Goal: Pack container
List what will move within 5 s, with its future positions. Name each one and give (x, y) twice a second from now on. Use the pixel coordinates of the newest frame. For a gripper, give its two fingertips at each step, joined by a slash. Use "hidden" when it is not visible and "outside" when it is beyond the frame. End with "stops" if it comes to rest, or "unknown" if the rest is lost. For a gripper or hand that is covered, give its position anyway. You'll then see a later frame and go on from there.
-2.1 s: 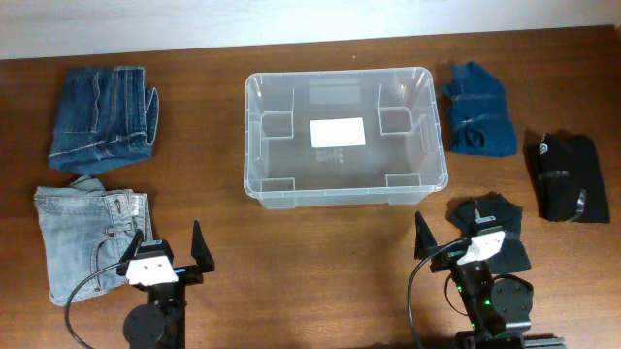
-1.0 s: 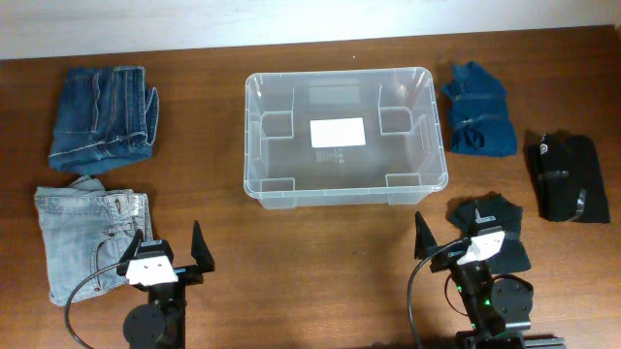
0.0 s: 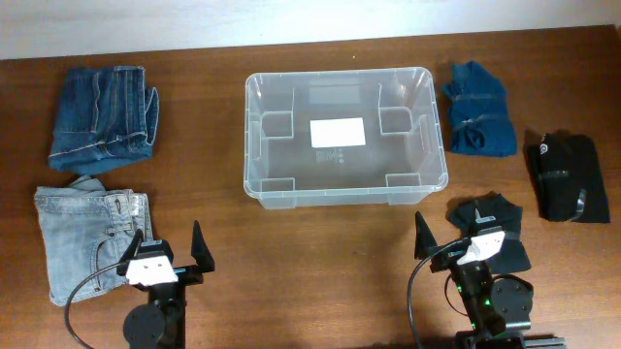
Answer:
robot's right gripper: (419, 213)/(466, 203) (419, 213)/(466, 202) (426, 205)/(478, 190) (488, 158)/(558, 161) (556, 85)/outside (545, 96)/(604, 103) (523, 103)/(570, 110) (501, 109)/(538, 115) (491, 118)/(526, 122) (483, 118)/(513, 122) (475, 113)/(498, 117)

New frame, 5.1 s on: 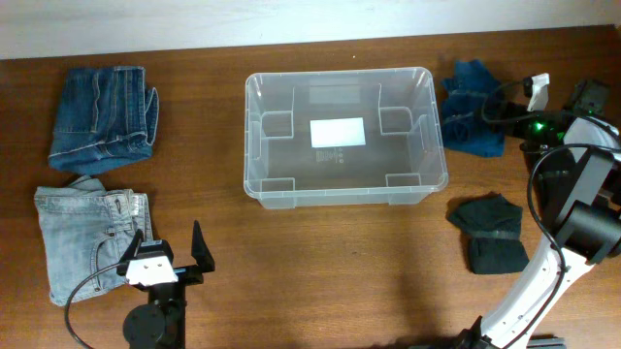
blue taped garment bundle: (473, 110) (473, 110) (473, 110) (476, 107) (486, 95) (496, 82) (442, 74) (349, 89) (296, 120) (296, 132) (294, 138)
robot's right gripper: (474, 111)/(497, 116) (474, 112)/(497, 118) (475, 115)/(498, 121) (474, 117)/(491, 122) (485, 115)/(486, 116) (509, 98)/(510, 99) (499, 50)/(500, 51) (336, 100)/(339, 100) (304, 115)/(307, 115) (301, 129)/(304, 130) (298, 134)/(301, 134)

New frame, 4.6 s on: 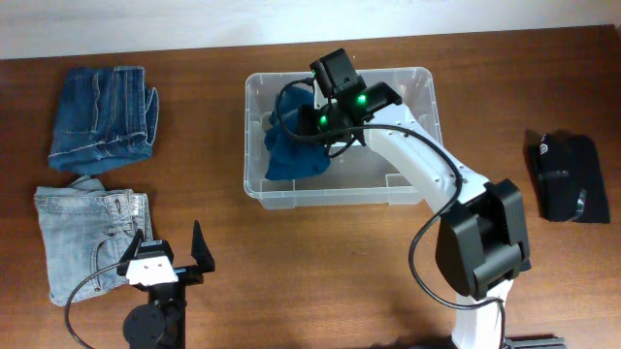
blue taped garment bundle: (296, 135) (294, 139) (310, 147) (310, 147) (307, 147) (299, 146) stops
robot's right gripper: (301, 132)/(304, 133) (298, 133)/(301, 134) (297, 135)/(329, 128) (358, 137)/(358, 137) (340, 157)/(340, 157) (322, 158)/(323, 158) (331, 154)/(344, 151) (521, 91)/(584, 96) (540, 120)/(597, 122) (530, 169)/(580, 165) (532, 190)/(581, 183)

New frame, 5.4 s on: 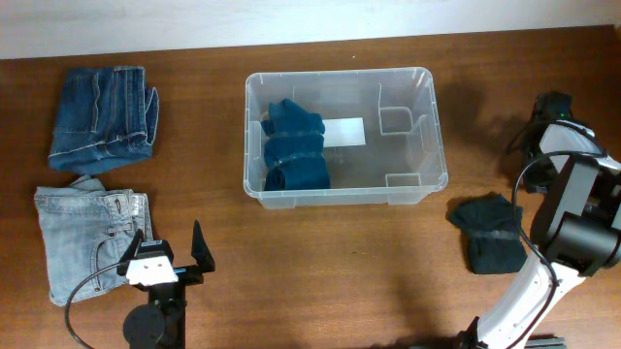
black garment bundle with white logo: (570, 178) (570, 178) (555, 150) (477, 111) (406, 89) (370, 130) (364, 142) (350, 146) stops
robot's right gripper: (548, 191)/(596, 181) (553, 193)/(573, 188) (569, 167)/(571, 168) (505, 84)/(507, 84) (395, 84)/(397, 84) (367, 135)/(368, 135) (357, 141)/(363, 141) (337, 133)/(363, 135) (331, 138)/(331, 138) (337, 128)/(359, 127) (492, 91)/(539, 106)

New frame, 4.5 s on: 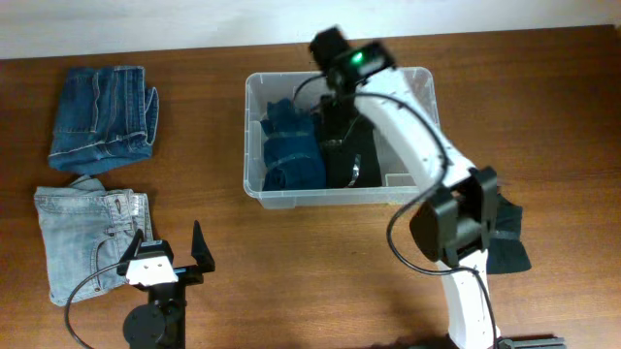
dark grey taped garment bundle: (492, 234) (492, 234) (492, 234) (492, 234) (494, 219) (497, 191) (498, 178) (498, 178) (499, 178) (510, 170) (517, 164)
robot's right gripper: (337, 128)/(359, 127) (492, 91)/(539, 106) (506, 207)/(533, 222) (492, 234)/(494, 235) (497, 241)/(499, 243) (501, 180)/(505, 185) (516, 143)/(540, 156) (471, 177)/(513, 170) (472, 191)/(514, 179) (505, 188)/(552, 186) (508, 168)/(556, 167)

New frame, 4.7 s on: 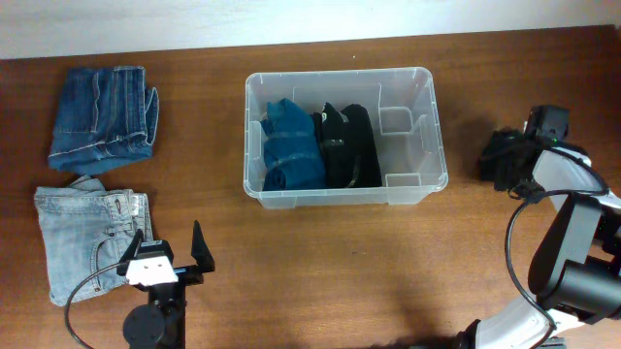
dark grey taped garment bundle: (517, 165) (517, 164) (518, 164) (518, 163) (527, 155) (542, 113) (497, 90) (408, 94) (389, 118) (385, 133) (382, 138)
robot's right gripper: (510, 182)/(557, 186) (504, 179)/(548, 169) (503, 187)/(540, 171) (521, 182)/(552, 165) (536, 174)/(536, 174) (558, 130)/(558, 130) (469, 63)/(469, 63) (394, 97)/(395, 97) (384, 130)/(385, 130) (383, 137)/(383, 137) (380, 142)/(385, 145)

